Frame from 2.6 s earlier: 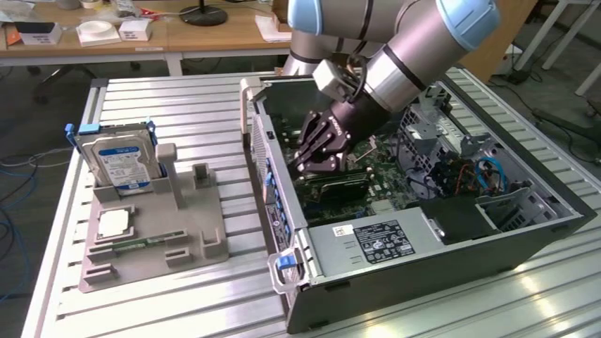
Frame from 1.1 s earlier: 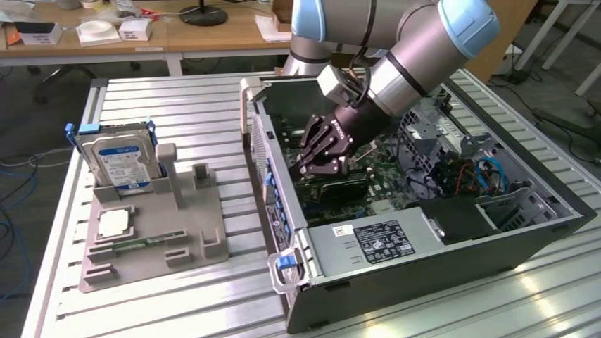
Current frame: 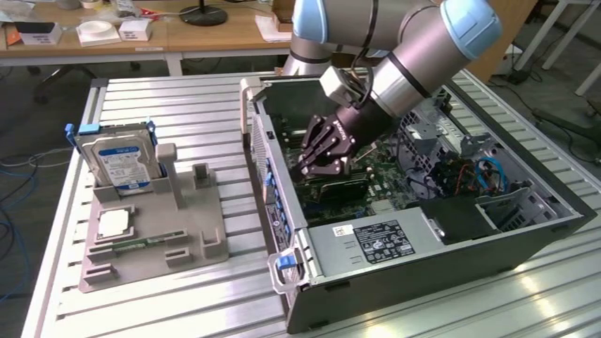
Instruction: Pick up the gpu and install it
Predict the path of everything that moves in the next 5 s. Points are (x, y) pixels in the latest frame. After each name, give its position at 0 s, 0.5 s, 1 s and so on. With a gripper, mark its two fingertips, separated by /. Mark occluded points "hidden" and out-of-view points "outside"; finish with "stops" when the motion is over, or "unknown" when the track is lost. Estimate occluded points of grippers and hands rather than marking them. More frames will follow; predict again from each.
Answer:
gripper: (294, 181)/(294, 181) (295, 184)/(295, 184) (296, 186)/(296, 187) (297, 191)/(297, 191) stops

